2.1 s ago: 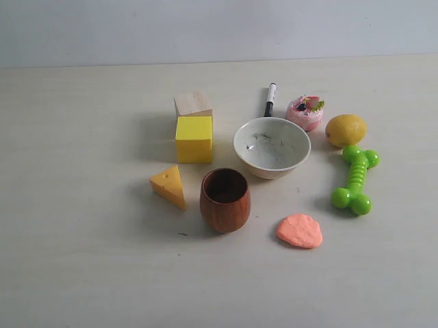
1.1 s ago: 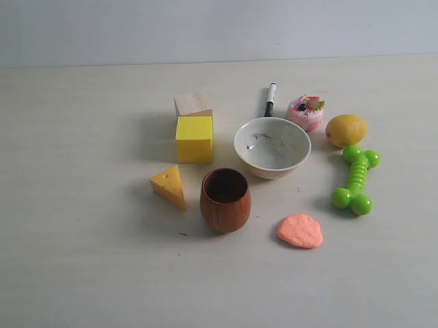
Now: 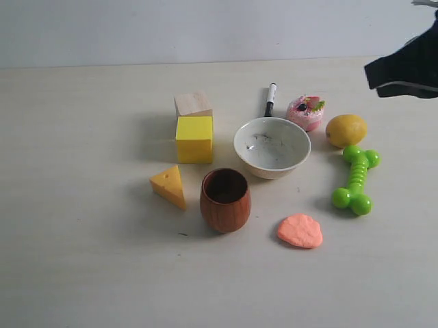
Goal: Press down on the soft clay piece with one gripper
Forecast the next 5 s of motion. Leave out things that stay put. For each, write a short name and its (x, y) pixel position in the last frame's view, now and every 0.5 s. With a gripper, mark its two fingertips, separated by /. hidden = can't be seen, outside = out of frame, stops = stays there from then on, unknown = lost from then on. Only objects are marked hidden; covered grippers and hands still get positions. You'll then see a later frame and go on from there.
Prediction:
robot's right gripper: (380, 88)/(381, 88) (352, 81)/(353, 81) (307, 131)/(308, 131) (300, 188)/(301, 188) (302, 196)/(302, 196) (302, 202)/(302, 202) (299, 206)/(300, 206) (304, 223)/(304, 223) (297, 225)/(297, 225) (298, 235)/(298, 235) (298, 236)/(298, 236)

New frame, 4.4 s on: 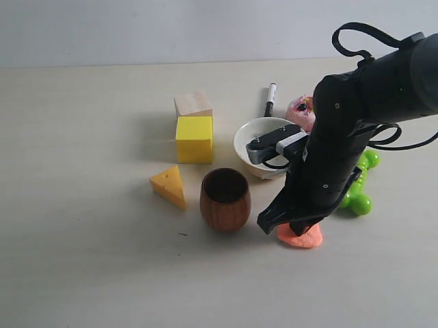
salmon-pink soft clay piece: (300, 230) (300, 230) (299, 230) (299, 230) (299, 230) (299, 230) (299, 230) (297, 226) (296, 220) stops
robot's right gripper: (298, 233)/(298, 233) (298, 236)/(298, 236) (298, 238)/(298, 238) (298, 238)/(298, 238) (296, 233)/(296, 232) (296, 231)/(296, 230) (295, 230)/(297, 230) (292, 231)/(299, 227) (283, 206)/(291, 202) (286, 219)/(299, 212) (289, 185)/(290, 185)

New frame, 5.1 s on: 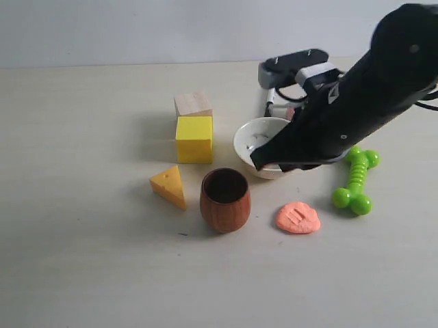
robot's right gripper: (283, 166)/(283, 166) (313, 69)/(313, 69) outside outside outside outside outside outside stops

